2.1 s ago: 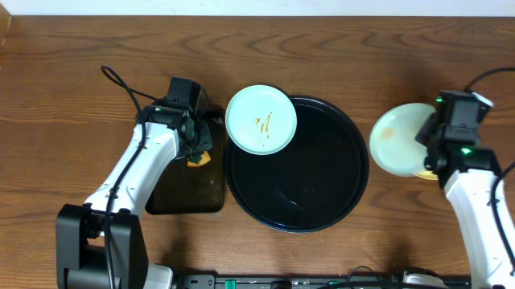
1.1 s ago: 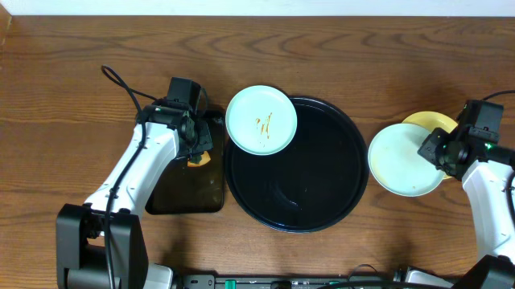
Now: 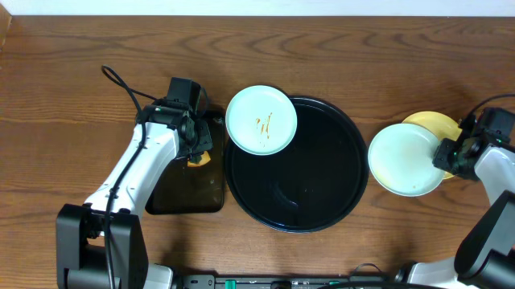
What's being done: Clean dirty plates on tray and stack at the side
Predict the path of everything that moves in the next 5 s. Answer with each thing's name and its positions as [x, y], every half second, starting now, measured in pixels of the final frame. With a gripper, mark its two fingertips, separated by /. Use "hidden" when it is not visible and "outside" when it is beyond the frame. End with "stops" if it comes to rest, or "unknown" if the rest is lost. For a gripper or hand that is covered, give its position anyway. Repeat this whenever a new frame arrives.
pale green plate: [406, 159] [418, 153] [430, 148] stops
pale green plate: [261, 120] [261, 120] [261, 120] [261, 120] [261, 120] [261, 124] [263, 140] [281, 153] [290, 161] stops
orange and green sponge: [198, 153] [198, 153] [198, 153] [198, 153] [198, 153] [198, 153] [198, 153] [208, 142] [243, 142] [287, 152] [302, 163]
robot's left gripper: [191, 148]/[193, 148] [191, 148]/[193, 148] [191, 148]/[193, 148] [191, 148]/[193, 148] [191, 148]/[193, 148] [191, 148]/[193, 148] [191, 148]/[193, 148] [195, 144]/[197, 144] [256, 136]/[257, 136] [296, 154]/[297, 154] [299, 162]/[300, 162]
robot's right gripper: [440, 158]/[453, 163] [446, 161]/[446, 161] [471, 148]/[482, 156] [371, 121]/[383, 122] [300, 113]/[315, 108] [288, 116]/[301, 113] [291, 125]/[291, 125] [316, 138]/[316, 138] [323, 157]/[323, 157] stops

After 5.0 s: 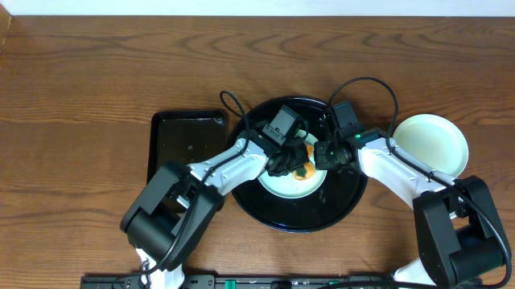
pale green plate: [292, 164] [292, 163] [285, 159] [277, 152] [292, 136] [308, 127] [327, 122] [350, 123] [373, 124] [422, 137] [432, 149]
orange and green sponge: [303, 162] [280, 162] [240, 150] [199, 139] [193, 144] [194, 149] [196, 152] [196, 151] [196, 151] [196, 151] [200, 151]
robot's left gripper: [299, 162]/[300, 161] [265, 164]/[266, 164] [235, 137]/[236, 137] [186, 136]/[187, 136] [184, 140]/[185, 140] [188, 150]/[189, 150] stops
robot's right gripper: [324, 158]/[324, 158] [324, 158]/[324, 158] [323, 158]/[323, 158] [306, 140]/[306, 140] [323, 117]/[323, 117] [332, 110]/[332, 110] [353, 101]/[353, 101] [348, 98]/[348, 98] [406, 116]/[406, 116] [473, 140]/[474, 141] [432, 134]/[445, 142]

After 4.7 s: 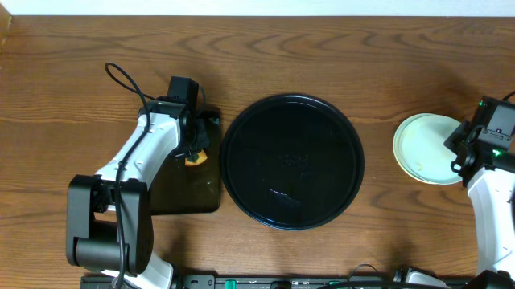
orange and green sponge: [196, 151] [204, 152] [190, 166] [200, 164] [205, 160] [221, 158] [219, 156] [208, 159] [208, 149] [202, 136] [189, 137]
round black tray: [292, 161] [292, 161] [292, 161] [292, 161] [292, 161] [306, 162] [313, 163] stops
rectangular black water tray: [183, 161] [183, 161] [167, 167] [177, 166] [182, 163] [198, 158] stops
robot's left gripper: [188, 148]/[190, 147] [200, 149]/[202, 149] [185, 165]/[186, 165] [203, 161]/[204, 161] [198, 160]/[199, 160] [227, 152]/[228, 152] [224, 149]/[225, 149] [198, 158]/[199, 158] [198, 154]/[199, 154] [194, 131]/[195, 130] [177, 136]/[178, 136]
robot's right gripper: [471, 138]/[483, 147] [416, 134]/[428, 140] [413, 136]/[425, 141] [412, 137]/[424, 143] [412, 138]/[424, 143] [412, 138]/[424, 143] [411, 141]/[424, 146] stops

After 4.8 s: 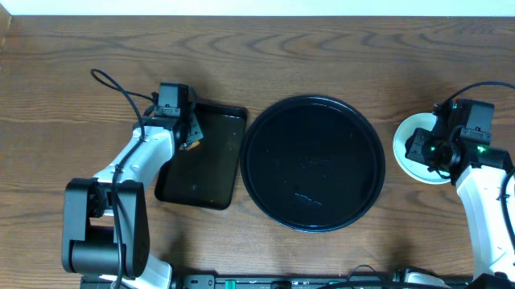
orange and green sponge: [189, 135] [189, 140] [189, 145] [189, 150] [191, 152] [191, 152] [191, 152] [191, 153] [191, 153] [194, 154] [212, 157]
round black tray: [313, 163] [313, 163] [313, 163] [313, 163] [313, 163] [313, 163] [313, 163] [309, 162] [305, 161] [300, 159] [300, 159]
rectangular black water tray: [201, 155] [200, 155] [198, 156] [197, 157] [197, 157] [197, 157] [197, 157] [196, 157] [194, 157] [189, 157] [189, 157]
robot's left gripper: [180, 133]/[182, 132] [176, 140]/[177, 139] [175, 144]/[178, 143] [184, 148]/[189, 145] [185, 149]/[189, 147] [185, 149]/[189, 147] [185, 150]/[189, 147] [185, 151]/[189, 148] [185, 152]/[189, 150] [188, 152]/[190, 151] [211, 155]/[213, 154]
robot's right gripper: [407, 143]/[420, 148] [407, 143]/[420, 148] [404, 157]/[417, 162] [398, 183]/[406, 186] [388, 182]/[395, 186] [377, 171]/[383, 174] [393, 183]/[393, 184] [397, 184]/[397, 184] [378, 168]/[378, 168] [374, 158]/[381, 161] [402, 155]/[403, 155]

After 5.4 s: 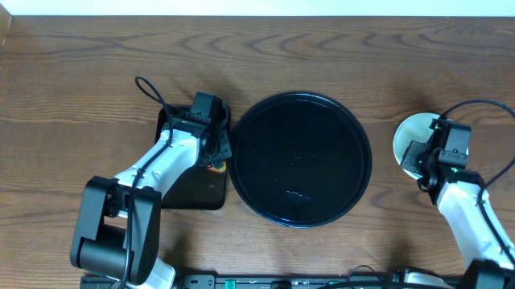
pale green plate: [430, 149] [426, 150] [419, 152] [413, 153] stops
orange and green sponge: [216, 157] [218, 154] [219, 153] [219, 153] [216, 149] [213, 146] stops
robot's left gripper: [217, 154]/[218, 154] [223, 150]/[224, 150] [223, 151]/[225, 150] [225, 151]/[227, 150] [207, 138]/[210, 137] [198, 140]/[208, 138] [172, 131]/[200, 126] [130, 173]/[164, 162] [135, 195]/[171, 184] stops
robot's right gripper: [420, 153]/[420, 153] [401, 158]/[401, 158] [387, 157]/[387, 157] [380, 155]/[381, 155] [395, 145]/[402, 146] [393, 128]/[403, 129] [372, 116]/[416, 110] [369, 147]/[415, 140] [373, 184]/[419, 179] [375, 203]/[421, 198] [388, 192]/[439, 189]

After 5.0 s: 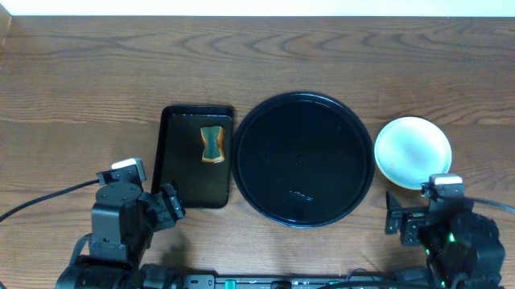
robot's left gripper: [135, 195]/[171, 184] [135, 195]/[171, 184] [135, 195]/[171, 184] [135, 195]/[172, 184] [132, 197]/[174, 185] [134, 180]/[173, 169] [131, 162]/[170, 155] [138, 168]/[177, 162] stops
robot's right gripper: [388, 192]/[439, 189] [386, 161]/[436, 159] [364, 168]/[408, 163] stops

